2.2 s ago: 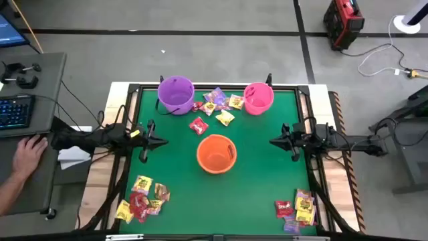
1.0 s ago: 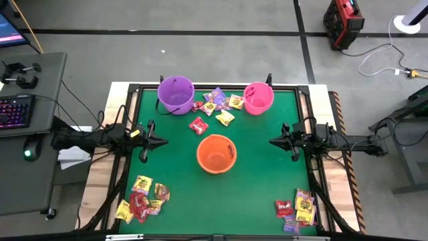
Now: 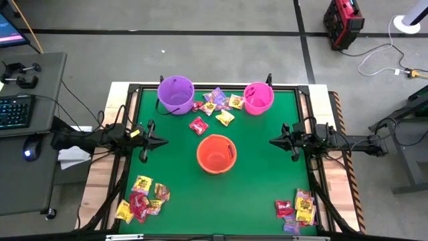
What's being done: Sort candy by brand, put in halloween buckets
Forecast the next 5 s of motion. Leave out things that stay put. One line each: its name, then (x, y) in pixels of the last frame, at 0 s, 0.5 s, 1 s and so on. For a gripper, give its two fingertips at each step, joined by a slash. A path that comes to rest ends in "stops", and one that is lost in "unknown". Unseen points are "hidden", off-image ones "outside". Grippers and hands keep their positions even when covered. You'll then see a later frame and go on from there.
robot's left gripper: (168, 143)/(168, 143) (168, 143)/(168, 143) (168, 143)/(168, 143) (168, 143)/(168, 143) (142, 110)/(142, 110) (165, 149)/(165, 154) (146, 181)/(146, 190) (142, 178)/(143, 187) (145, 185)/(145, 187) (152, 173)/(152, 173) (149, 181)/(147, 190)

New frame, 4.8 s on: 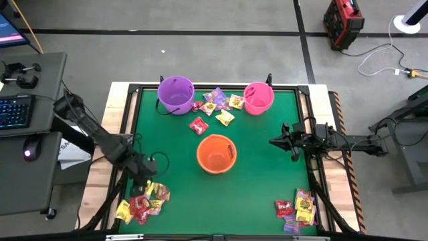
yellow candy packet with purple edges: (146, 189) (147, 192) hidden hidden hidden (178, 90) (178, 92) stops
robot's left gripper: (147, 182)/(146, 187) (151, 179)/(147, 189) (151, 181)/(150, 183) (161, 163)/(161, 163) (176, 97)/(176, 97) (171, 84)/(175, 88) (185, 100)/(188, 104) (184, 106)/(185, 112) (181, 105)/(182, 111) (173, 110)/(174, 117) (173, 110)/(174, 117)
robot's right gripper: (270, 142)/(270, 142) (270, 142)/(270, 142) (270, 142)/(270, 142) (270, 142)/(270, 142) (270, 142)/(270, 142) (270, 142)/(270, 142) (270, 142)/(270, 142) (281, 116)/(281, 116) (262, 125)/(262, 124) (291, 181)/(297, 176) (303, 198)/(307, 192)

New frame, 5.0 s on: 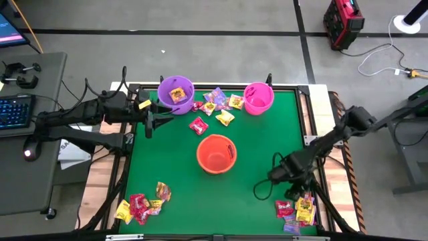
yellow candy packet: (304, 204) (302, 206) (301, 205) (298, 197) (286, 187) (284, 187) (273, 180) (263, 172) (243, 156) (195, 104) (176, 88)
orange and purple candy packet: (304, 197) (304, 199) (303, 199) (299, 192) (288, 183) (288, 183) stops
robot's left gripper: (173, 110)/(174, 117) (172, 108)/(174, 115) (172, 108)/(174, 115) (171, 104)/(174, 111) (171, 103)/(174, 110) (171, 104)/(174, 110) (171, 104)/(174, 110) (171, 103)/(174, 110) (173, 110)/(174, 117) (166, 109)/(165, 116) (165, 103)/(165, 111)
robot's right gripper: (303, 198)/(307, 192) (300, 202)/(302, 195) (300, 199)/(300, 198) (295, 191)/(295, 190) (285, 184)/(285, 179) (283, 188)/(285, 179) (284, 187)/(287, 180) (289, 181)/(289, 180) (248, 150)/(248, 150) (199, 101)/(199, 101) (181, 87)/(181, 87)

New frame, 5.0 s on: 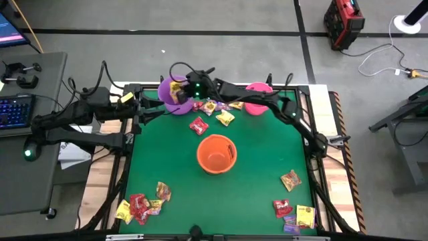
yellow candy packet: (176, 88) (177, 91) (178, 94) (179, 98) stops
yellow candy packet: (225, 118) (225, 118) (225, 118) (225, 118) (225, 118) (224, 117) (223, 117) (222, 117) (205, 107) (183, 95) (178, 95)
robot's left gripper: (165, 103)/(165, 111) (165, 103)/(165, 111) (187, 114)/(190, 119) (183, 124)/(185, 130) (179, 112)/(181, 119) (179, 103)/(183, 108) (180, 99)/(185, 104) (180, 99)/(184, 105) (173, 89)/(176, 96) (168, 84)/(172, 90) (168, 91)/(172, 98)
robot's right gripper: (181, 87)/(181, 87) (180, 88)/(187, 82) (218, 93)/(223, 83) (223, 103)/(230, 97) (223, 115)/(232, 111) (221, 117)/(229, 111) (221, 121)/(226, 113) (223, 122)/(227, 117) (205, 95)/(205, 95) (185, 89)/(186, 88) (183, 84)/(189, 78)

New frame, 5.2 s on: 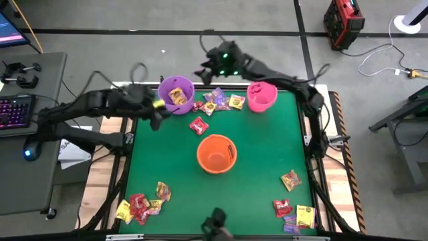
yellow candy packet with purple edges: (154, 207) (154, 207) (157, 208) (159, 210) (165, 178) (174, 125) (179, 93) (179, 94) (179, 98) stops
robot's left gripper: (167, 111)/(171, 116) (154, 179)/(157, 186) (156, 204)/(159, 212) (155, 207)/(157, 210) (162, 158)/(162, 158) (173, 93)/(173, 93) (174, 89)/(178, 92) (177, 90)/(182, 95) (179, 85)/(184, 89) stops
robot's right gripper: (195, 73)/(201, 66) (225, 79)/(230, 70) (226, 80)/(231, 71) (227, 80)/(231, 70) (226, 82)/(230, 73) (228, 96)/(233, 88) (246, 112)/(251, 101) (267, 166)/(275, 159) (300, 219)/(308, 210) (299, 215)/(307, 206) (301, 212)/(302, 211)

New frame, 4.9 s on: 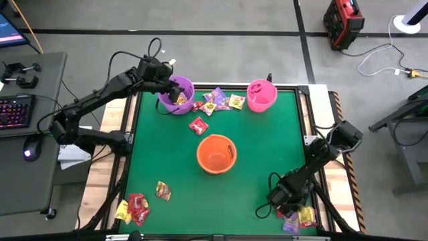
yellow candy packet: (179, 98) (179, 98) (179, 98) (179, 98) (179, 98) (179, 98) (179, 98) (179, 98) hidden hidden (169, 101)
yellow candy packet: (177, 96) (177, 96) (177, 96) (177, 96) (177, 96) (177, 96) (177, 96) (177, 96) (176, 96) (174, 97) (169, 100)
yellow candy packet with purple edges: (179, 98) (179, 98) (179, 98) (179, 98) (179, 98) (179, 98) (179, 98) (179, 98) (178, 98) (175, 99) (169, 102)
yellow candy packet: (306, 214) (302, 199) (225, 129) (187, 101) (180, 93) (182, 92) (182, 93) (182, 96) (180, 96) (177, 97) (171, 99)
purple bucket: (176, 95) (176, 95) (176, 95) (176, 95) (176, 95) (176, 95) (176, 95) (176, 95) (175, 95) (172, 95) (165, 98)
robot's left gripper: (179, 85)/(184, 89) (178, 75)/(183, 80) (172, 76)/(175, 81) (179, 90)/(180, 96) (178, 85)/(179, 91) (177, 83)/(178, 90) (191, 89)/(194, 95) (201, 89)/(206, 95) (209, 97)/(213, 102) (209, 103)/(212, 110) (209, 101)/(212, 107)
robot's right gripper: (301, 212)/(304, 208) (293, 196)/(293, 196) (224, 124)/(224, 124) (186, 90)/(186, 90) (176, 85)/(178, 83) (191, 80)/(197, 73) (228, 86)/(234, 79) (247, 105)/(254, 101) (242, 117)/(248, 114) stops

